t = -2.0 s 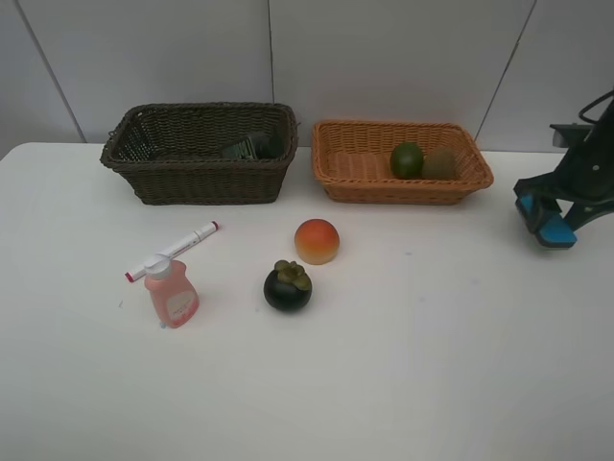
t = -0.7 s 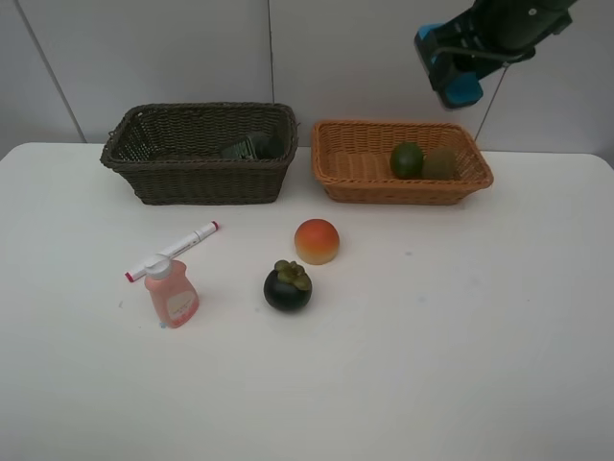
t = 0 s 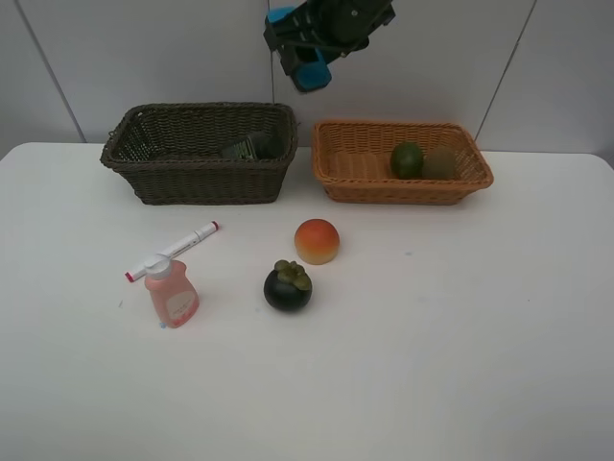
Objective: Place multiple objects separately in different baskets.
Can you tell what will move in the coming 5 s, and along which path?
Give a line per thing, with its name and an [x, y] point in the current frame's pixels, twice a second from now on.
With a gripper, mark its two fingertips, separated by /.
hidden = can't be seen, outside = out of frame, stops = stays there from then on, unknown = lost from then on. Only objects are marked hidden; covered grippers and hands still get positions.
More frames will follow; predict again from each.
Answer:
blue whiteboard eraser: [298, 49] [262, 70] [239, 87] [233, 99] [227, 110] stops
right gripper: [289, 70]/[319, 58] [253, 94]/[278, 82] [230, 109]/[251, 97] [225, 111]/[244, 100] [220, 113]/[238, 103] [228, 113]/[227, 90] [265, 99]/[280, 84] [293, 144]/[327, 123] [311, 193]/[359, 166] [304, 219]/[350, 194] [297, 245]/[341, 222]

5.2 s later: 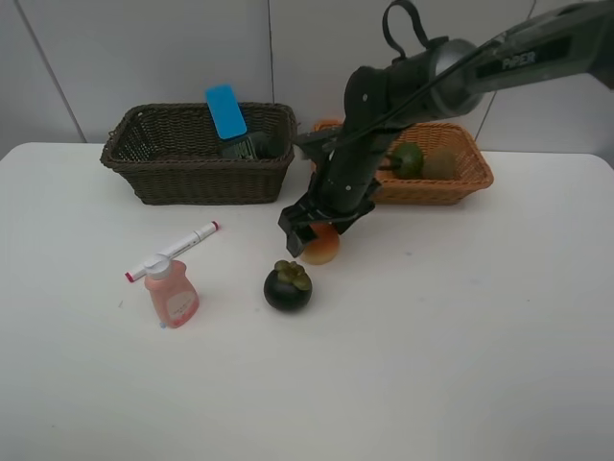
orange-red peach: [317, 241] [315, 242] [313, 244] [313, 235] [319, 185] [356, 124] [379, 93] [377, 105] [375, 119] [368, 150] [371, 144]
right gripper: [295, 254]/[339, 231] [296, 261]/[338, 240] [300, 259]/[329, 242] [300, 250]/[329, 233] [303, 200]/[336, 184] [342, 135]/[367, 121] [376, 104]/[369, 94] [374, 119]/[366, 108] [372, 133]/[362, 122] [369, 134]/[358, 125] [362, 147]/[387, 137]

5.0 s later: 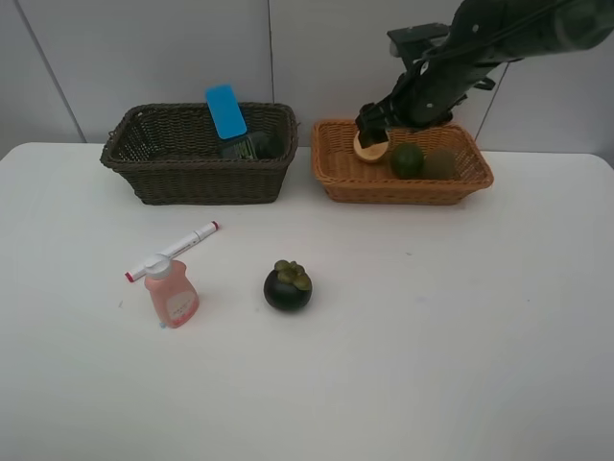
dark mangosteen: [288, 287] [288, 287] [288, 287] [288, 287] [288, 287] [288, 287] [288, 287] [289, 287] [290, 287] [295, 247] [327, 160]
right gripper: [365, 145]/[388, 135] [338, 170]/[377, 150] [312, 194]/[367, 165] [292, 249]/[331, 228] [275, 295]/[303, 278] [268, 309]/[304, 283] [268, 314]/[305, 288] [270, 312]/[304, 287] [271, 309]/[303, 286] [274, 267]/[310, 245] [304, 174]/[349, 159]

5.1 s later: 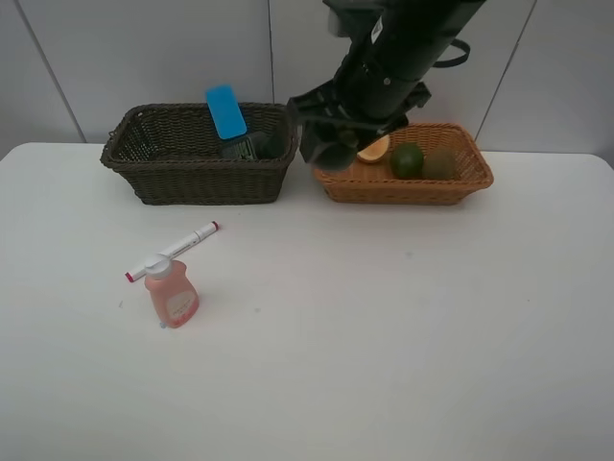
dark mangosteen: [333, 146] [366, 95] [354, 127] [349, 144] [350, 149] [351, 160] stops
right gripper: [309, 158]/[356, 144] [343, 100]/[388, 96] [335, 132]/[374, 129] [331, 149]/[371, 147] [331, 152]/[373, 149] [329, 151]/[380, 149] [342, 130]/[399, 124] [355, 109]/[418, 100] [433, 76]/[487, 72] [566, 126]/[596, 134] outside

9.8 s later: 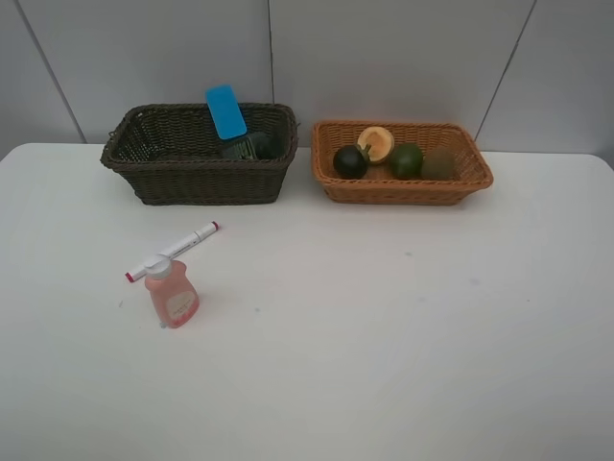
pink bottle with white cap: [171, 292] [171, 292] [171, 292] [171, 292] [171, 292] [171, 292] [171, 292] [171, 293] [171, 294] [171, 290] [162, 173]
left gripper: outside outside [54, 214]/[43, 195] [131, 255]/[115, 230] [168, 281]/[152, 253] [178, 298]/[162, 268] [182, 312]/[165, 280] [183, 315]/[167, 285] [179, 310]/[168, 287] [176, 302]/[168, 283] [173, 183]/[164, 167]

